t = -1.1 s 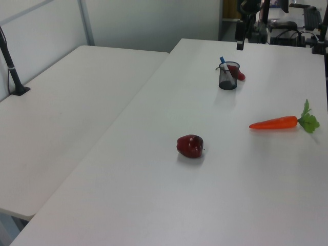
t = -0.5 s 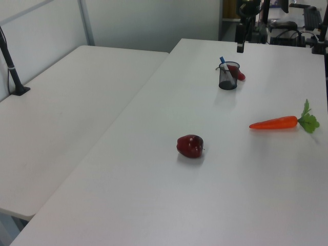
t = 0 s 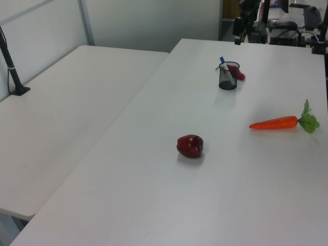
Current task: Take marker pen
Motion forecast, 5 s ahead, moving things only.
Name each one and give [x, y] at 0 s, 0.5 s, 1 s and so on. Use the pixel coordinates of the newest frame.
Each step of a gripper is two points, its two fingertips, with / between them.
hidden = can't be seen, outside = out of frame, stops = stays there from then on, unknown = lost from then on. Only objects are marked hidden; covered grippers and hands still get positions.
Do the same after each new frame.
blue and white marker pen: [228, 71] [228, 71] [228, 71] [228, 70] [228, 69] [226, 56] [221, 45] [215, 59] [216, 86] [219, 107] [216, 120]
gripper: [247, 35]/[237, 44] [236, 38]/[225, 46] [229, 47]/[220, 54] [225, 56]/[219, 60] [222, 58]/[220, 60] [220, 46]/[218, 48] [218, 27]/[216, 29] [203, 41]/[201, 43] [207, 74]/[205, 76] [210, 100]/[208, 103] [211, 98]/[205, 104]

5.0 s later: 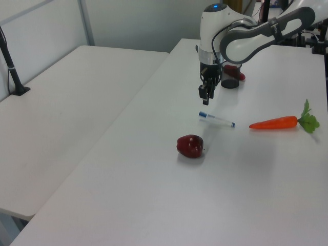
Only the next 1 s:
blue and white marker pen: [217, 119] [212, 128] [212, 129]
gripper: [210, 98]/[206, 104] [213, 82]/[204, 93] [237, 51]/[232, 63]

